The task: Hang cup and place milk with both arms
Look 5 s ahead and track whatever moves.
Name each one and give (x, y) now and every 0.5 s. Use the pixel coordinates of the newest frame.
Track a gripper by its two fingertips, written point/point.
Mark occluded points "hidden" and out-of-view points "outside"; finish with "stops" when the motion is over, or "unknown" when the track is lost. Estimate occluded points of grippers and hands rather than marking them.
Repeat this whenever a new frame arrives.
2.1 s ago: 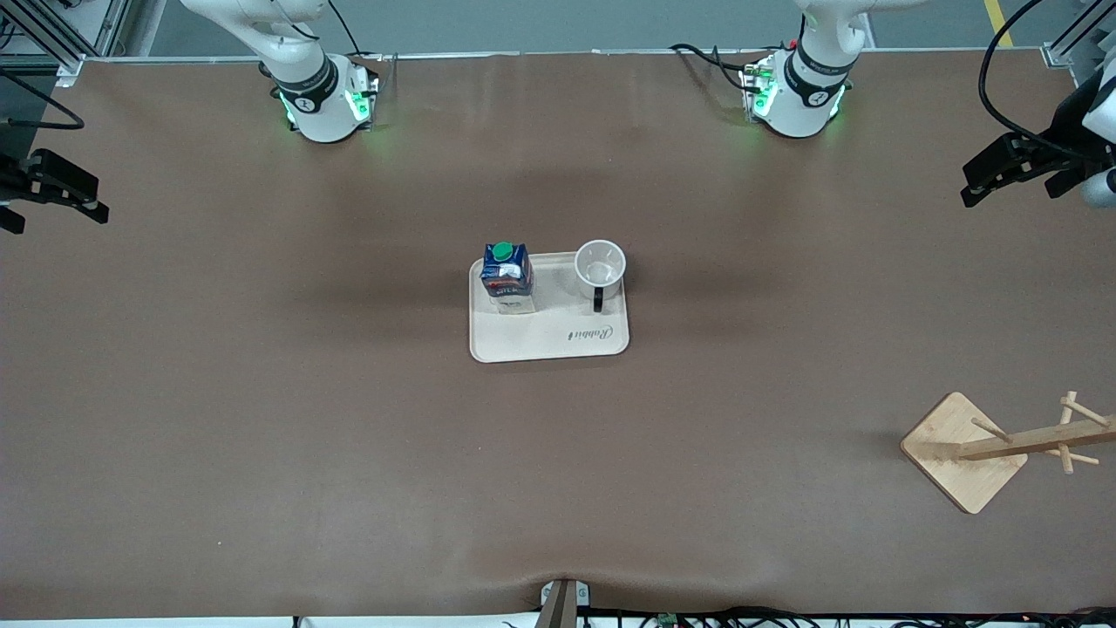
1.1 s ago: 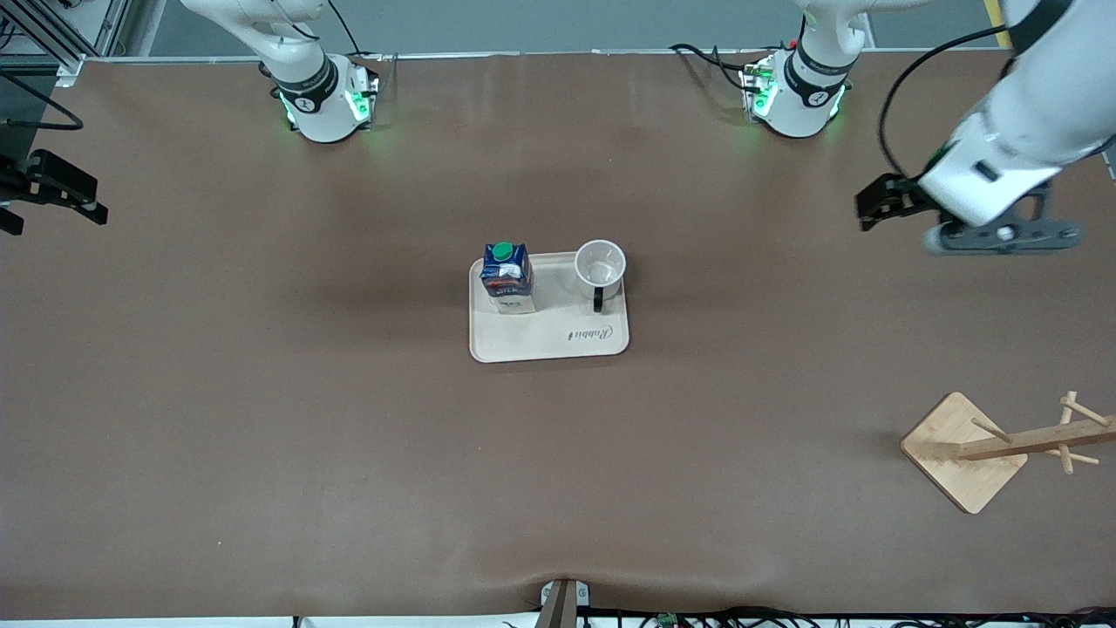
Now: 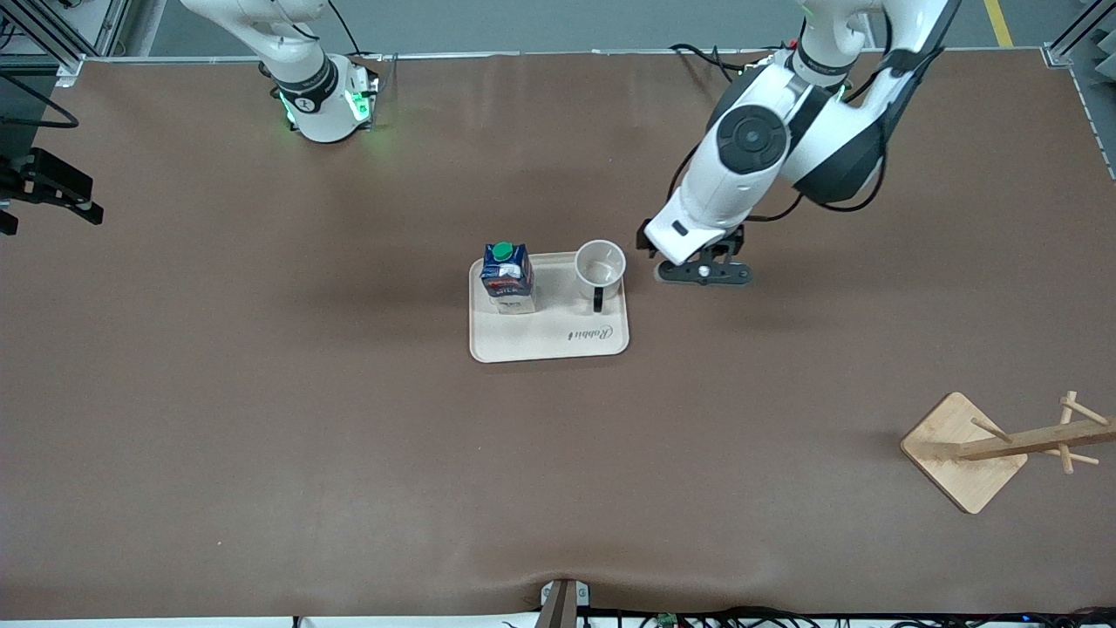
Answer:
white smiley mug: (600, 272) (600, 272) (601, 276) (613, 294) (694, 319) (849, 330) (950, 338) (999, 350) (1046, 361) (1053, 370) (1044, 413)
robot's left gripper: (653, 251)/(707, 254) (610, 259)/(652, 259) (608, 272)/(630, 272) (621, 288)/(624, 288) (712, 308)/(716, 308) (891, 329)/(896, 329) (1031, 329)/(1037, 330) (1083, 351)/(1089, 353) (1096, 367)/(1101, 368) (1096, 371)/(1107, 374) (1072, 364)/outside
robot's right gripper: (19, 227)/(98, 218) (22, 230)/(101, 221) (23, 230)/(101, 221) (23, 231)/(102, 221) (25, 233)/(103, 223) (72, 233)/(145, 218) (80, 264)/(153, 248) (137, 279)/(199, 263) (298, 256)/(355, 249) (426, 246)/(480, 244) (458, 265)/(510, 266)

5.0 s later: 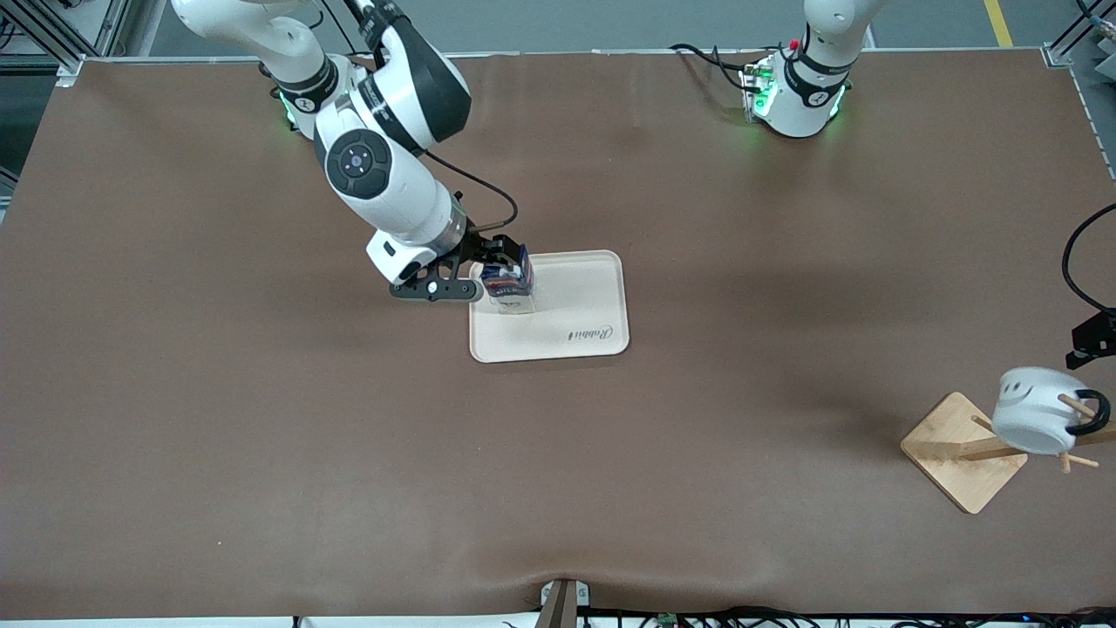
blue milk carton: (507, 277) (507, 277) (511, 279) (504, 272) (414, 275) (291, 302) (234, 313) (228, 308) (237, 296) (243, 287) (244, 286)
robot's left gripper: (1073, 364)/outside (1019, 321)/(1093, 322) (1025, 290)/(1104, 288) (1018, 253)/(1103, 247) (991, 233)/(1075, 229) (994, 203)/(1076, 195) (987, 194)/(1068, 186) (984, 196)/(1064, 188) (977, 208)/(1055, 201) (973, 217)/(1050, 210) (973, 218)/(1050, 211)
robot's right gripper: (458, 264)/(509, 264) (474, 267)/(524, 269) (479, 275)/(527, 278) (476, 264)/(514, 266) (383, 266)/(422, 269) (244, 307)/(281, 307) (194, 323)/(228, 323) (180, 308)/(213, 310) (195, 293)/(226, 295) (199, 290)/(234, 292) (194, 289)/(239, 291)

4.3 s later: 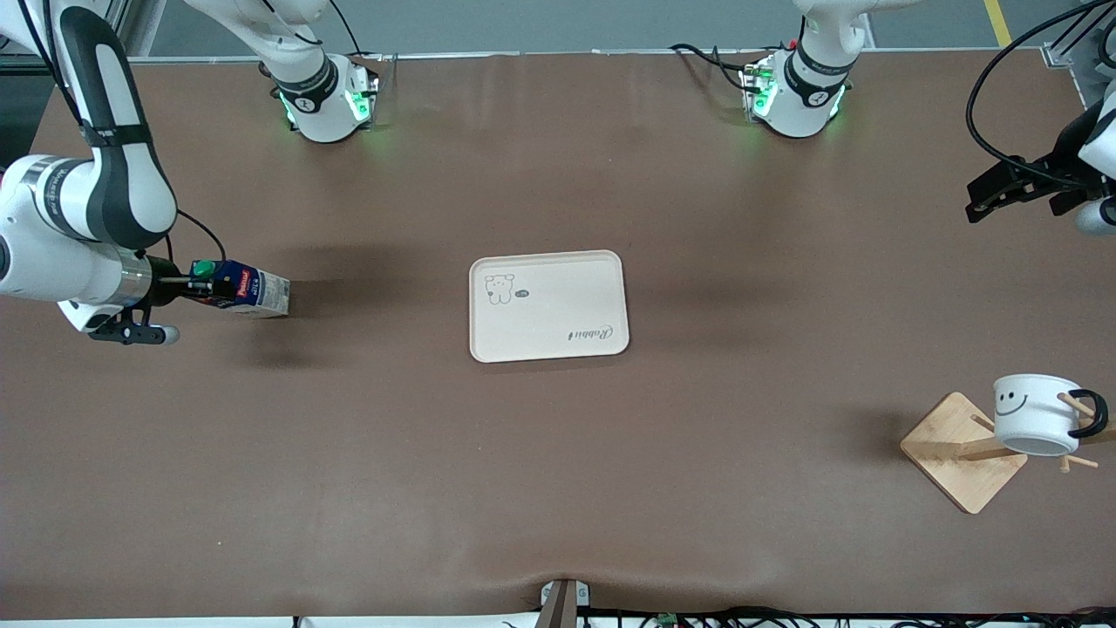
robot's right gripper: (201, 290)/(232, 292) (194, 288)/(239, 291) (189, 294)/(235, 296) (169, 310)/(219, 311) (120, 340)/(175, 341) (94, 333)/(152, 335) (80, 339)/(141, 340) (58, 293)/(127, 289) (67, 223)/(138, 216) (60, 226)/(135, 215) (59, 229)/(133, 214)

